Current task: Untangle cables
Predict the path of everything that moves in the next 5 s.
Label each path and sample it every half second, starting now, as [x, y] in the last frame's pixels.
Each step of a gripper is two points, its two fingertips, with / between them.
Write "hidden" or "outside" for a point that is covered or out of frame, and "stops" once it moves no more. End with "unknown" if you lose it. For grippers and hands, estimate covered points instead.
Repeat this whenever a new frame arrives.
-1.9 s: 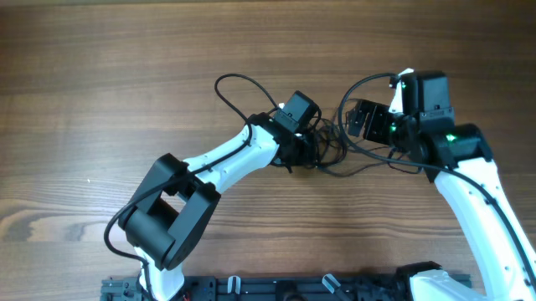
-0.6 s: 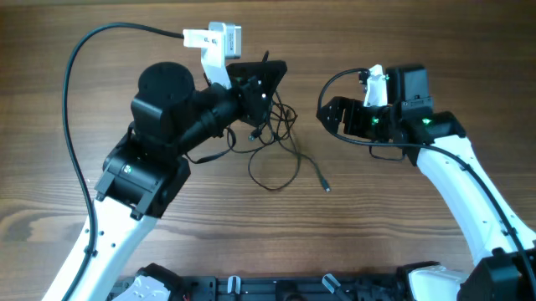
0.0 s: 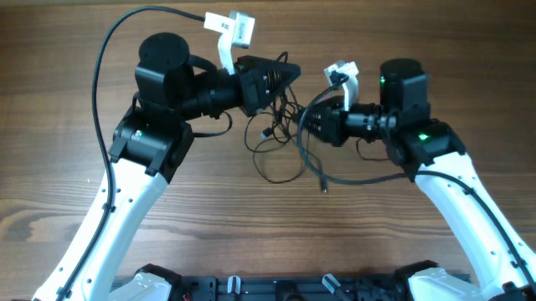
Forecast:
black cable: [285, 130] [312, 113] [222, 124] [145, 135] [130, 147] [165, 140] [172, 138] [174, 140] [93, 104] [62, 89] [54, 87]
thin black cable: [276, 144] [312, 149] [301, 146] [299, 145] [325, 149] stops
long black USB cable: [285, 119] [356, 113] [381, 131] [401, 147] [402, 154] stops
robot's left gripper: [298, 70]/[298, 70] [267, 45]/[267, 45] [165, 41]/[165, 41] [19, 124]/[19, 124] [105, 104]/[105, 104] [187, 107]/[189, 107] [158, 111]/[194, 119] [188, 134]/[194, 136] [75, 42]/[75, 42] [62, 68]/[63, 68] [49, 74]/[72, 37]
robot's right gripper: [295, 117]/[300, 113] [408, 128]/[408, 128] [481, 153]/[481, 154] [505, 171]/[505, 171] [454, 130]/[470, 160] [394, 122]/[422, 148] [398, 120]/[428, 146] [399, 120]/[428, 146] [400, 118]/[427, 147] [403, 109]/[430, 137] [403, 111]/[430, 139]

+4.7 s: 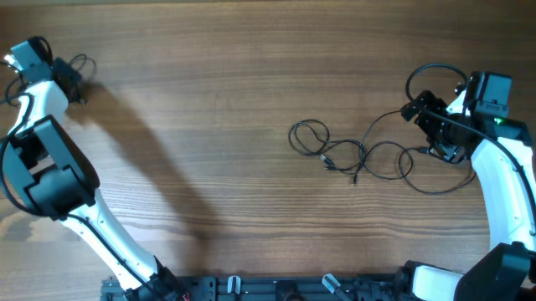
thin black cable: [325, 149] [325, 149] [325, 149] [323, 146] [305, 125] [247, 84] [183, 102] [175, 134] [214, 144] [229, 147] [230, 152]
long black USB cable: [402, 154] [402, 154] [402, 154] [399, 153] [381, 149] [349, 142] [325, 151] [318, 159] stops
robot's left gripper: [46, 89]/[66, 70] [139, 87]/[161, 53] [302, 148]/[330, 112] [320, 158]/[331, 140] [305, 91]/[305, 91] [286, 58]/[287, 58] outside [81, 67]/[81, 67] [223, 116]/[225, 113] [246, 127]/[273, 99] [235, 143]/[266, 118]
robot's right gripper: [403, 109]/[430, 137] [402, 112]/[429, 141] [404, 113]/[431, 142] [405, 116]/[432, 145] [391, 122]/[414, 152] [349, 122]/[368, 148] [366, 134]/[390, 161] [366, 129]/[391, 155] stops

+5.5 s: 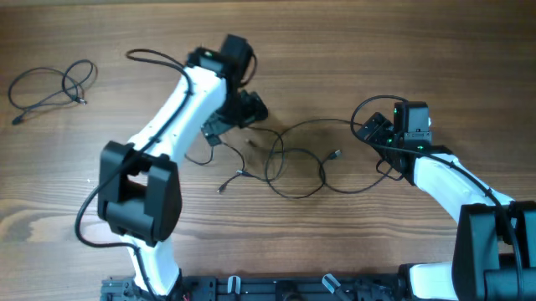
thin black cable: [230, 152] [236, 146] [239, 146] [243, 145] [243, 143] [201, 99] [121, 47] [141, 71] [144, 67] stops
long black USB cable: [317, 160] [317, 160] [317, 160] [317, 159] [318, 158] [319, 145] [328, 132] [328, 132] [328, 134] [332, 136] [333, 139]
robot's left gripper: [221, 141]/[257, 122] [239, 140]/[269, 117] [248, 136]/[271, 117] [255, 139]/[275, 123] [272, 136]/[275, 134] [191, 66]/[191, 66] outside [157, 56]/[164, 52] [208, 55]/[243, 40] [280, 137]/[318, 148] [303, 164]/[328, 170]
robot's right gripper: [365, 129]/[391, 153] [363, 130]/[391, 152] [363, 130]/[391, 152] [363, 130]/[391, 152] [363, 130]/[391, 153] [363, 130]/[391, 153] [363, 130]/[391, 153] [363, 130]/[391, 152] [356, 146]/[389, 161] [417, 119]/[446, 149] [415, 120]/[443, 150]

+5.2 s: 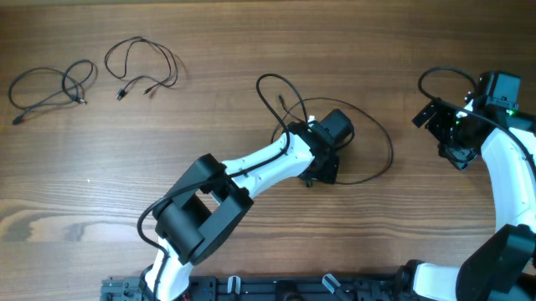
long black USB cable: [333, 140] [307, 142] [270, 134] [269, 136] [244, 153] [117, 181] [68, 188] [66, 195] [71, 205] [75, 213] [75, 213]
robot's left gripper: [301, 170]/[328, 176] [243, 185]/[269, 183] [236, 154]/[272, 143] [238, 157]/[274, 158] [250, 172]/[250, 172] [113, 130]/[113, 130] [20, 151]/[20, 151] [50, 190]/[52, 149] [69, 206]/[74, 166] [78, 234]/[80, 198] [71, 233]/[71, 233]

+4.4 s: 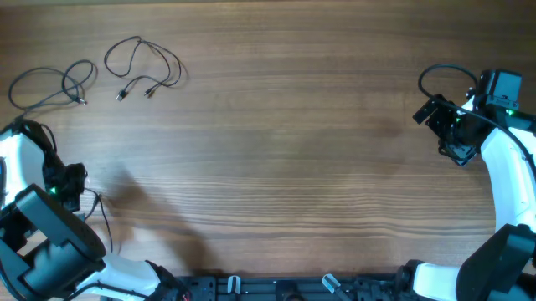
long black USB cable: [75, 213] [75, 213] [71, 213] [59, 194] [53, 174] [55, 164] [57, 159] stops
robot's left gripper: [80, 233]/[82, 196] [73, 230]/[73, 230] [66, 251]/[66, 251] [42, 209]/[42, 209] [60, 165]/[60, 148] [66, 114]/[81, 79] [118, 109]/[162, 99] [133, 202]/[177, 192] [144, 262]/[188, 256] stops

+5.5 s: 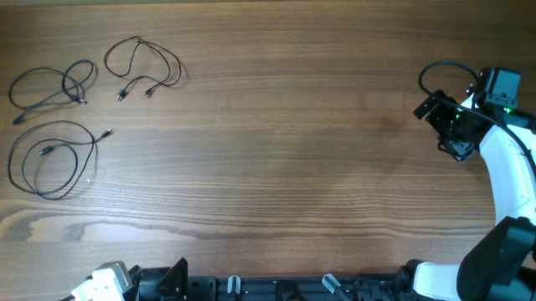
robot's left gripper: [141, 266]/[185, 259] [138, 191]/[179, 185] [150, 170]/[187, 164] [147, 160]/[188, 159] stops
robot's right gripper: [417, 111]/[444, 140] [417, 110]/[444, 140] [417, 110]/[444, 140] [417, 110]/[444, 140] [417, 110]/[444, 140] [417, 110]/[444, 140] [417, 110]/[444, 140] [417, 110]/[444, 140] [436, 93]/[465, 124] [452, 131]/[487, 159] [445, 146]/[487, 162]

